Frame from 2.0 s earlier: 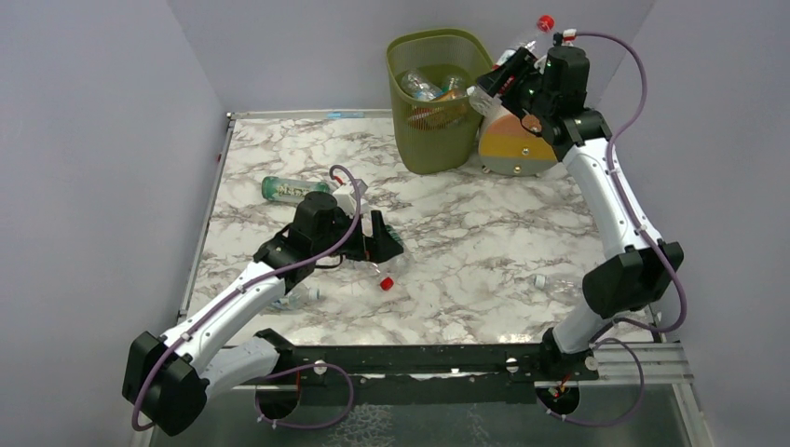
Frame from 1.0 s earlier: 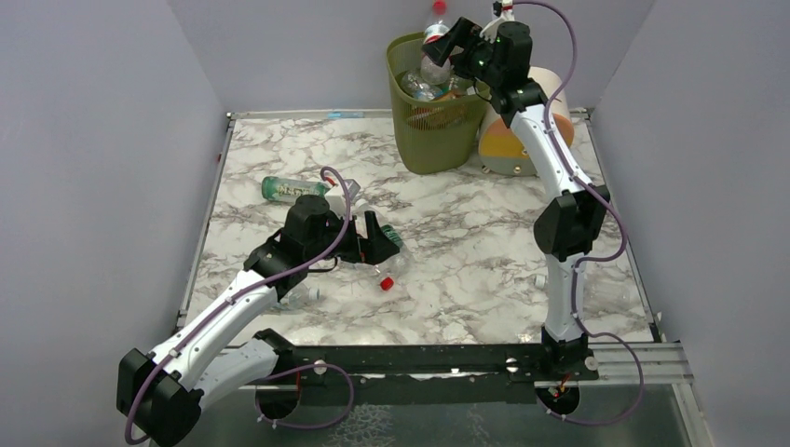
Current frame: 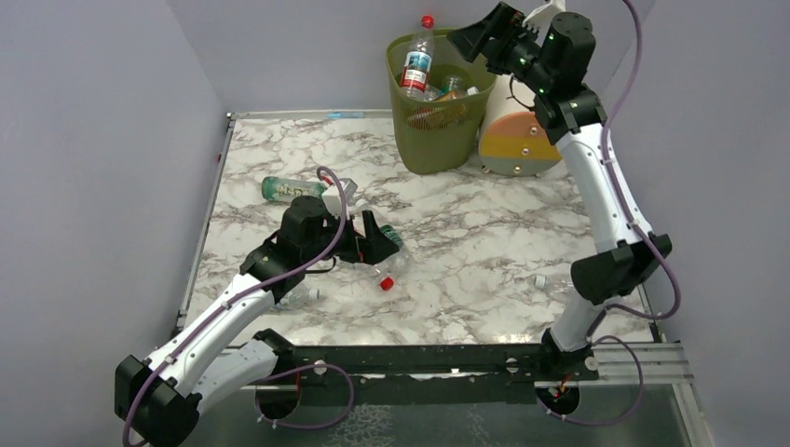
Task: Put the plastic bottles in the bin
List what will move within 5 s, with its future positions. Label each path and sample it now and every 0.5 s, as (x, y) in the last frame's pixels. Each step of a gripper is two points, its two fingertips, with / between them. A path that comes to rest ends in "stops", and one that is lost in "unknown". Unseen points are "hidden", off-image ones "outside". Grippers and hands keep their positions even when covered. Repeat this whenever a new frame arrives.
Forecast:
clear unlabelled bottle with white cap: (586, 290) (586, 290) (586, 290) (586, 290) (586, 290) (586, 290) (586, 290) (587, 289) (584, 284) (553, 270) (516, 259)
robot's left gripper: (372, 241)/(399, 247) (399, 247)/(422, 256) (484, 265)/(503, 288) (515, 262)/(530, 288) (539, 264)/(546, 288) (538, 268)/(543, 286) (541, 271)/(545, 287) (543, 275)/(546, 284) (541, 278)/(544, 286) (512, 273)/(515, 281) (473, 265)/(477, 273)
robot's right gripper: (449, 35)/(475, 44) (488, 88)/(518, 97) (487, 105)/(518, 115) (488, 113)/(517, 120) (480, 115)/(510, 121) (475, 119)/(505, 125) (473, 121)/(502, 128) (471, 124)/(501, 130) (470, 126)/(500, 132) (467, 125)/(496, 131) (463, 126)/(489, 132)

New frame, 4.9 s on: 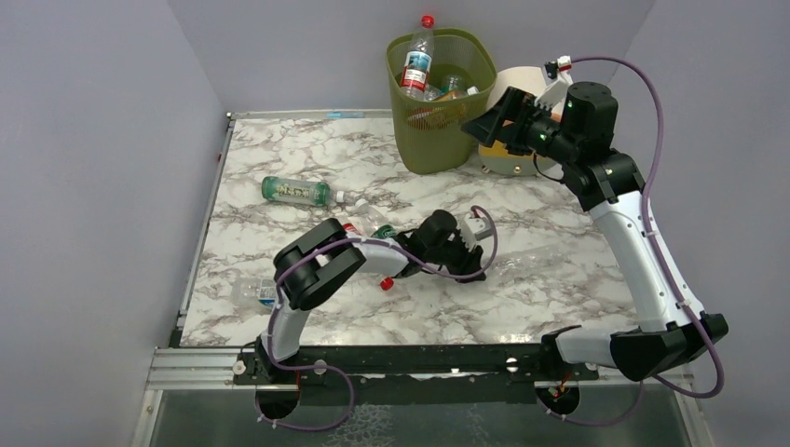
clear unlabelled bottle with white cap: (523, 262) (488, 249) (463, 236) (460, 231) stops
robot's left gripper: (482, 268)/(486, 275) (445, 262)/(451, 269) (428, 250)/(435, 256) (423, 242)/(439, 254) (422, 221)/(446, 240) (401, 235)/(426, 253) (390, 238)/(415, 255) (389, 239)/(414, 256) (376, 232)/(403, 247) (378, 235)/(407, 250) (381, 236)/(410, 250)
robot's right gripper: (464, 126)/(490, 132) (460, 129)/(485, 135) (457, 130)/(482, 136) (457, 131)/(482, 137) (460, 133)/(486, 139) (470, 146)/(500, 155) (466, 167)/(495, 178) (469, 173)/(498, 186) (469, 220)/(496, 238) (460, 226)/(486, 245) (456, 218)/(482, 237)

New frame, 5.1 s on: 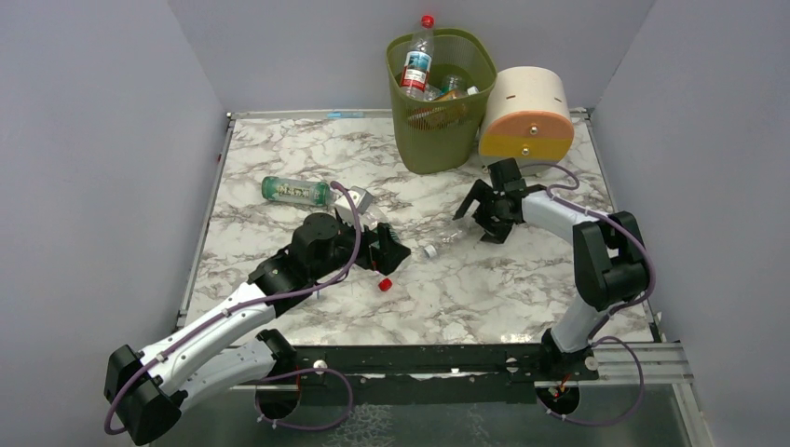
clear unlabelled bottle with white cap: (457, 231) (464, 231) (476, 162) (489, 94) (490, 58) (474, 67) (465, 76) stops
robot's left gripper: (381, 236)/(410, 250) (382, 235)/(411, 249) (386, 232)/(415, 246) (390, 229)/(418, 244) (389, 231)/(417, 245) (387, 227)/(416, 242) (387, 227)/(416, 242) (383, 228)/(413, 241) (365, 227)/(399, 234) (345, 221)/(380, 222) (338, 223)/(372, 222)
robot's right gripper: (456, 218)/(481, 237) (463, 214)/(480, 224) (473, 154)/(491, 163) (490, 78)/(508, 85) (495, 19)/(516, 26) (476, 10)/(498, 15) (469, 37)/(500, 42) (495, 14)/(530, 19) (450, 126)/(476, 127) (413, 193)/(436, 189) (379, 230)/(401, 221)

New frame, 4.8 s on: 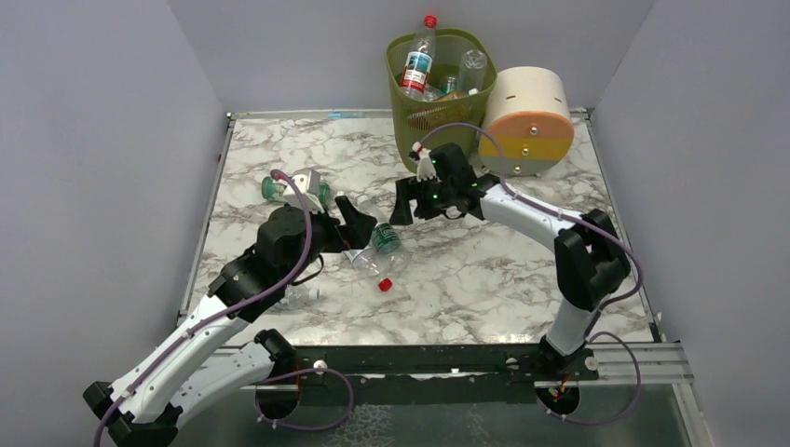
clear bottle with dark green label: (384, 237) (384, 237) (386, 233) (385, 218) (391, 166) (426, 86) (456, 41) (447, 42) (445, 59) (442, 83) (442, 83)
robot's left gripper: (340, 220)/(374, 219) (338, 226)/(371, 224) (348, 231)/(380, 231) (348, 230)/(379, 230) (336, 229)/(367, 229) (334, 232)/(366, 231) stops
robot's right gripper: (390, 222)/(412, 214) (370, 232)/(393, 221) (376, 237)/(394, 228) (378, 228)/(393, 221) (372, 174)/(388, 167) (428, 74)/(446, 73) (445, 22)/(462, 22) (441, 23)/(459, 23) (432, 32)/(460, 35) (442, 30)/(470, 34) (436, 65)/(463, 65)

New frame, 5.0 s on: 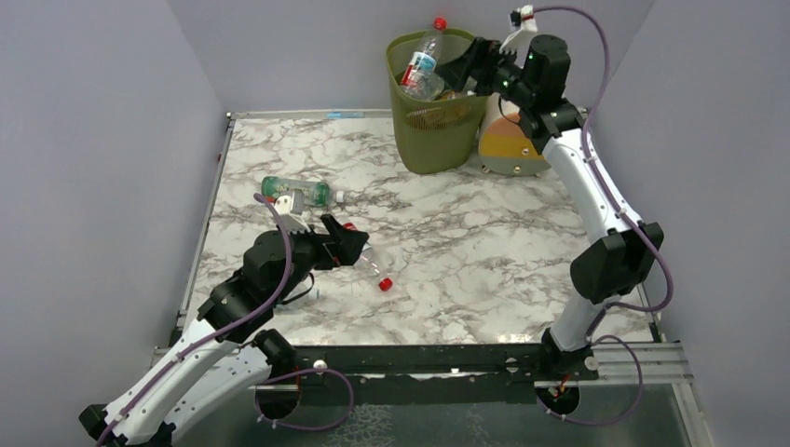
red-capped bottle with red label: (362, 252) (362, 252) (362, 252) (362, 252) (362, 252) (362, 252) (362, 252) (368, 249) (386, 164) (427, 59) (460, 17)
robot's left gripper: (335, 236)/(367, 234) (338, 244)/(369, 241) (351, 255)/(380, 254) (359, 253)/(388, 254) (362, 249)/(390, 251) (349, 246)/(377, 250) (334, 247)/(362, 250) (337, 245)/(366, 247) stops
robot's right gripper: (435, 70)/(461, 69) (414, 157)/(438, 154) (400, 186)/(423, 182) (400, 197)/(424, 193) (386, 210)/(410, 206) (360, 241)/(382, 231) (347, 253)/(367, 240) (355, 258)/(369, 248) (357, 177)/(374, 167) (423, 45)/(441, 43) (443, 8)/(463, 7)

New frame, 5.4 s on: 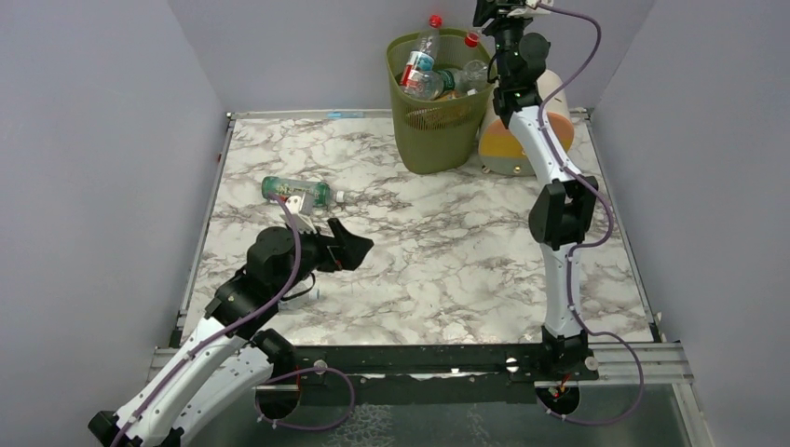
red-capped bottle with red label: (484, 4) (476, 29) (471, 47) stops
robot's left gripper: (341, 239)/(371, 241) (346, 234)/(376, 236) (344, 232)/(373, 236) (339, 235)/(370, 237) (334, 242)/(364, 240) (327, 246)/(359, 236) (308, 274)/(336, 250) (282, 265)/(303, 233) (269, 293)/(283, 260) (266, 304)/(278, 273) (276, 289)/(286, 267)
robot's right gripper: outside (458, 18)/(486, 16) (450, 21)/(484, 17) (449, 8)/(487, 2) (419, 128)/(448, 118) (416, 160)/(443, 149) (408, 194)/(432, 184) (406, 199)/(428, 190) (401, 207)/(422, 197) (400, 212)/(421, 203) (396, 220)/(418, 211)

